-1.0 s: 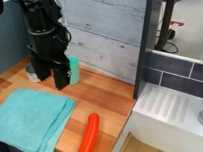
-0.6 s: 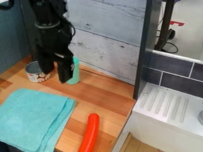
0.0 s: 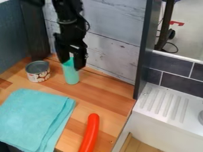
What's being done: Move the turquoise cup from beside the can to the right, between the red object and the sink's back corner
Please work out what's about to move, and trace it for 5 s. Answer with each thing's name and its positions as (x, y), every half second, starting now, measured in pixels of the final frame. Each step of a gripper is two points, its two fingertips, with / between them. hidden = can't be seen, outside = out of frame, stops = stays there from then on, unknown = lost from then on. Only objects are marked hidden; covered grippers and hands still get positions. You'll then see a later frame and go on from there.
turquoise cup: (71, 70) (71, 70) (71, 70) (71, 70) (67, 71) (80, 73) (103, 74) (102, 85) (104, 94) (104, 95) (107, 94)
black robot gripper: (66, 62)/(79, 69) (66, 61)/(79, 68) (69, 62)/(82, 69) (68, 66)/(81, 72) (68, 73)/(75, 77) (84, 75)/(87, 77) (106, 77)/(109, 79) (106, 88)/(109, 91) (106, 97)/(110, 100) (104, 96)/(111, 101) (105, 77)/(116, 89)

